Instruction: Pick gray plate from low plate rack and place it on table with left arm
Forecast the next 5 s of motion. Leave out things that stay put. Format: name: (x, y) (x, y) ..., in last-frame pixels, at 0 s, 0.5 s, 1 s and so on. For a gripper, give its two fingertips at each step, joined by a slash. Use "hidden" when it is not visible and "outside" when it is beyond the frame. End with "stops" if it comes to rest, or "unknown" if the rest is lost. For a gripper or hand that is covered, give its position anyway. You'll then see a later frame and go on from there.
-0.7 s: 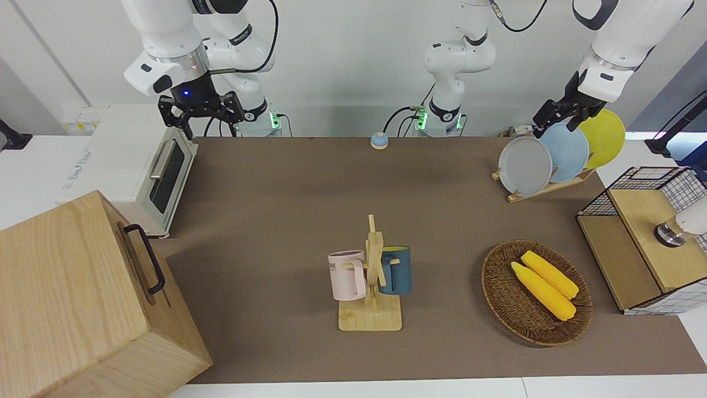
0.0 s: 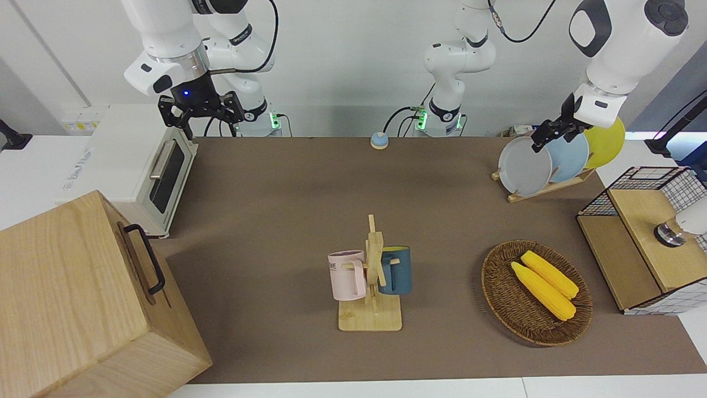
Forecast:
right gripper: (536, 150)/(567, 140) (527, 152)/(555, 147) (519, 154)/(544, 154) (516, 152)/(538, 154) (524, 149)/(531, 151) (532, 145)/(538, 147) (533, 143)/(540, 145) (532, 144)/(539, 146) (528, 148)/(535, 150) (529, 147)/(535, 149) (535, 142)/(540, 144)

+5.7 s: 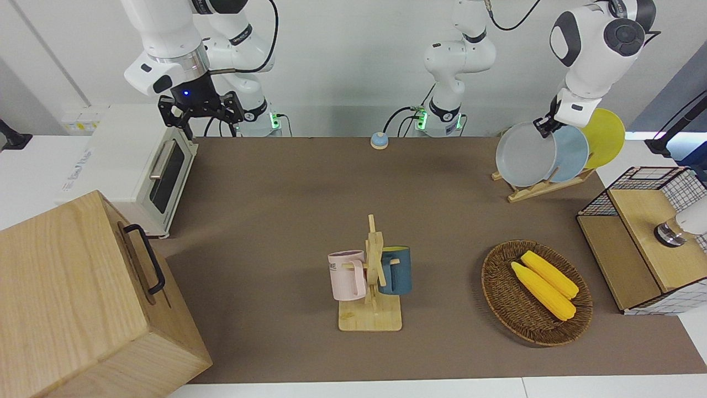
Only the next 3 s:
gray plate: (526, 155) (498, 167) (484, 176) (476, 181) (467, 186) (462, 189) (462, 189)
right gripper: (542, 135)/(547, 137) (515, 148)/(519, 151) (498, 156)/(502, 159) (488, 159)/(493, 160) (478, 163)/(484, 161) (477, 162)/(485, 159) (495, 156)/(503, 153)

